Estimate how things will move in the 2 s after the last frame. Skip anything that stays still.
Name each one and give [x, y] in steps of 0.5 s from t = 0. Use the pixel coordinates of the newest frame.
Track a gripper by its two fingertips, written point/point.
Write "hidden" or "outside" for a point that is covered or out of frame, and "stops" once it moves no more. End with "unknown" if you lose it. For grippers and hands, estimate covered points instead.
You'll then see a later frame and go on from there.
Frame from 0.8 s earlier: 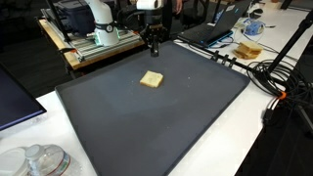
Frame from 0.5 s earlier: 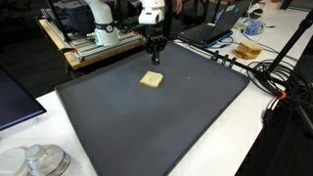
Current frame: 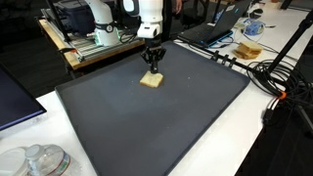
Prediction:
gripper: [152, 69]/[156, 68] [154, 74]/[157, 73] stops

